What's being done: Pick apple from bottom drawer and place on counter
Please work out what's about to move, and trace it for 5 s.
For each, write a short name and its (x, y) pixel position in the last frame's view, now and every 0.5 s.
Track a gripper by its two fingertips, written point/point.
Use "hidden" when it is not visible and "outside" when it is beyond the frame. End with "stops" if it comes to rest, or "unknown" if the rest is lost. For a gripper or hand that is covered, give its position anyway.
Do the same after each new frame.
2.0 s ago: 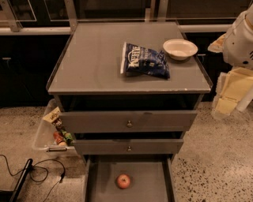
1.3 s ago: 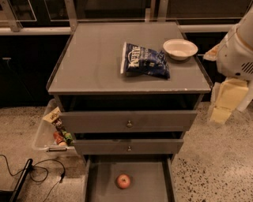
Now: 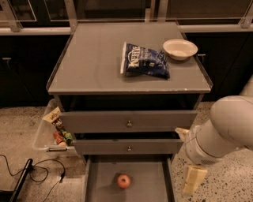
robot gripper: (176, 129)/(187, 194) (171, 135)/(181, 197) (161, 150)/(167, 200) (153, 154)/(157, 200) (150, 157)/(152, 200) (147, 157)/(148, 199) (143, 153)/(141, 192) (140, 159)/(137, 196) (138, 163)/(136, 200) (133, 167)/(130, 200) (126, 174)/(124, 200)

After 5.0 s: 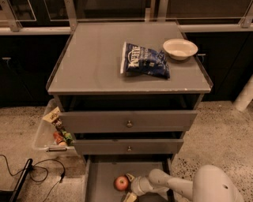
red apple: (122, 183) (122, 183) (121, 183) (121, 185) (121, 186) (122, 187) (125, 188) (131, 182) (139, 173) (139, 172) (139, 168)
robot gripper: (126, 174)/(124, 200) (124, 172)/(122, 200) (122, 170)/(119, 200) (121, 173)/(118, 199) (119, 176)/(117, 196) (119, 178)/(117, 195) (121, 180)/(120, 197) (127, 172)/(126, 191) (136, 163)/(135, 183) (135, 162)/(135, 182) (134, 158)/(134, 180)

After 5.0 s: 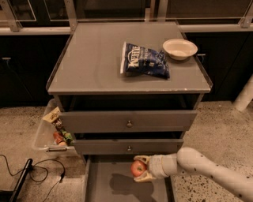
red apple: (139, 168) (137, 151) (142, 122) (139, 118) (136, 113) (127, 90) (119, 73) (118, 70) (112, 62) (108, 59) (111, 62)
robot gripper: (134, 158)/(134, 180) (130, 140)/(132, 164) (135, 109)/(137, 136) (131, 105)/(134, 132) (126, 100)/(131, 127) (117, 76)/(125, 105) (108, 61)/(119, 88) (107, 58)/(117, 85) (102, 51)/(111, 76) (100, 48)/(107, 71) (102, 51)/(108, 73)

